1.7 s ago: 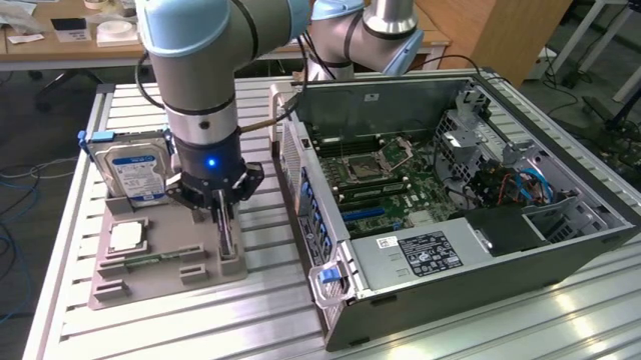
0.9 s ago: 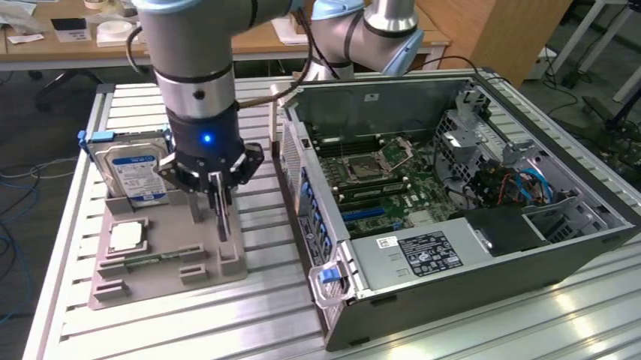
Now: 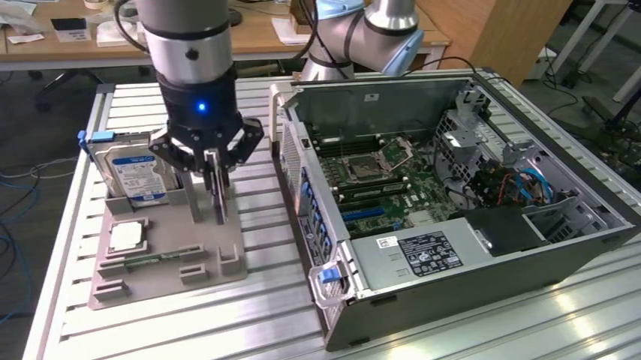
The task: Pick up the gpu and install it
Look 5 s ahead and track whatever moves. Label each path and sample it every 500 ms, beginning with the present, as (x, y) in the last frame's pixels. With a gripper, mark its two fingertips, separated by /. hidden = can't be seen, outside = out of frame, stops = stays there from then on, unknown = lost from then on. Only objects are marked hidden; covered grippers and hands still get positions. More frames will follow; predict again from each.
graphics card: (214, 180) (212, 167) (210, 154) (208, 142) (207, 131) (205, 120) (204, 110) (203, 99) (214, 97) (229, 96) (244, 96)
gripper: (224, 185)/(210, 188) (222, 174)/(208, 176) (220, 163)/(206, 165) (219, 151)/(203, 153) (217, 138)/(201, 139) (215, 123)/(198, 125) (213, 114)/(196, 116) (214, 114)/(197, 116) (224, 113)/(208, 115) (237, 112)/(221, 114) (251, 111)/(235, 113)

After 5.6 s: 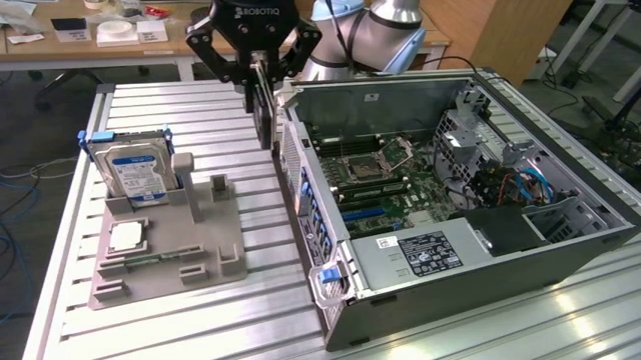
graphics card: (262, 95) (275, 94) (289, 93) (308, 92) (326, 91) (343, 89) (360, 89) (376, 89) (392, 88) (407, 87) (416, 87)
gripper: (266, 110)/(250, 112) (277, 109)/(262, 111) (290, 108)/(276, 110) (307, 107)/(293, 108) (324, 106)/(310, 107) (341, 105)/(328, 106) (357, 103)/(344, 105) (373, 102)/(360, 104) (388, 101)/(376, 103) (403, 100)/(391, 101) (417, 99)/(406, 100)

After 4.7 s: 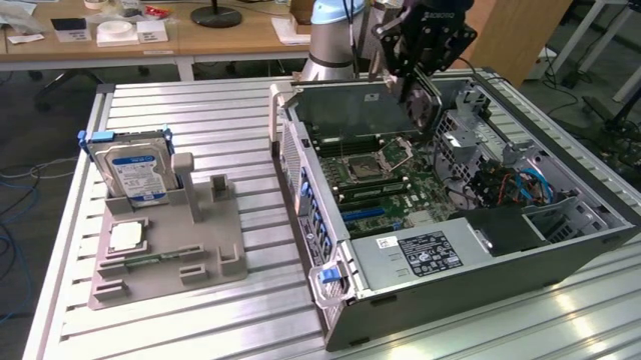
graphics card: (413, 87) (418, 87) (423, 87) (428, 86) (433, 86) stops
gripper: (409, 100)/(397, 101) (423, 99)/(412, 100) (435, 98)/(423, 99) stops

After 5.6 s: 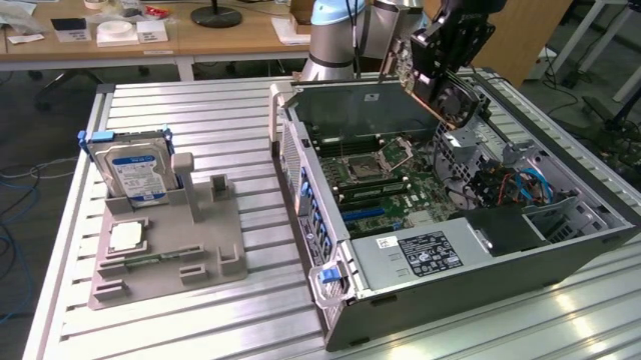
graphics card: (433, 86) (432, 86) (430, 87) (430, 87) (428, 87) (426, 87) (425, 88) (423, 90) (421, 93) (419, 96) (417, 99)
gripper: (433, 97)/(424, 100) (432, 97)/(424, 100) (431, 97)/(424, 101) (430, 97)/(424, 102) (429, 97)/(424, 102) (428, 98)/(424, 104) (427, 99)/(424, 105) (426, 101)/(424, 107) (424, 103)/(423, 110) (422, 108)/(422, 116) (421, 111)/(421, 118)

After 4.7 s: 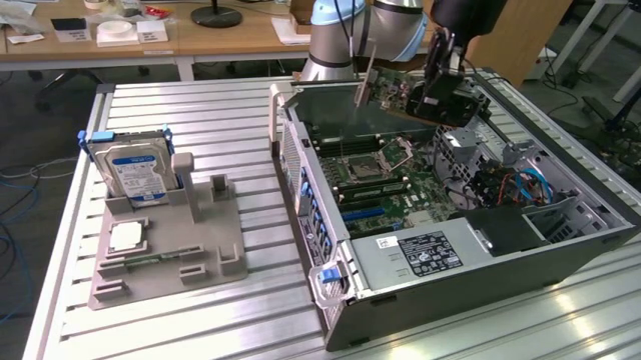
graphics card: (419, 97) (416, 100) (414, 103) (412, 106) (410, 109) (410, 112) (410, 115) (409, 118) (408, 121) (407, 125) (403, 129)
gripper: (421, 109)/(421, 117) (420, 112)/(421, 119) (418, 115)/(421, 123) (417, 117)/(420, 125) (416, 119)/(419, 126) (415, 120)/(419, 128) (415, 123)/(420, 131) (415, 126)/(420, 133) (415, 128)/(420, 136) (411, 132)/(416, 140) (404, 135)/(409, 144)

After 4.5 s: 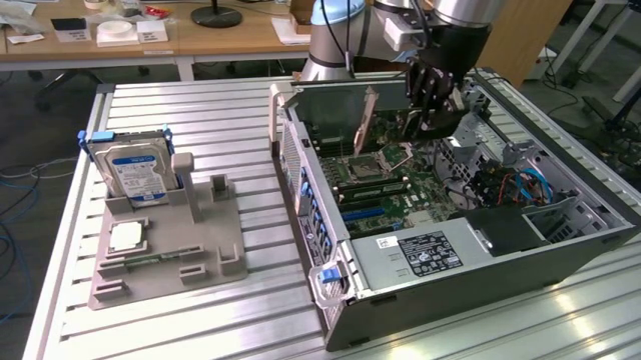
graphics card: (407, 125) (403, 129) (398, 132) (394, 136) (391, 140) (388, 146) (383, 154) (381, 160) (378, 166) (376, 172) (374, 177)
gripper: (411, 132)/(416, 140) (404, 135)/(409, 144) (404, 137)/(409, 145) (400, 141)/(405, 149) (396, 146)/(401, 154) (393, 151)/(398, 159) (389, 157)/(394, 166) (384, 163)/(389, 171) (385, 172)/(389, 180) (382, 177)/(387, 185) (381, 182)/(386, 191)

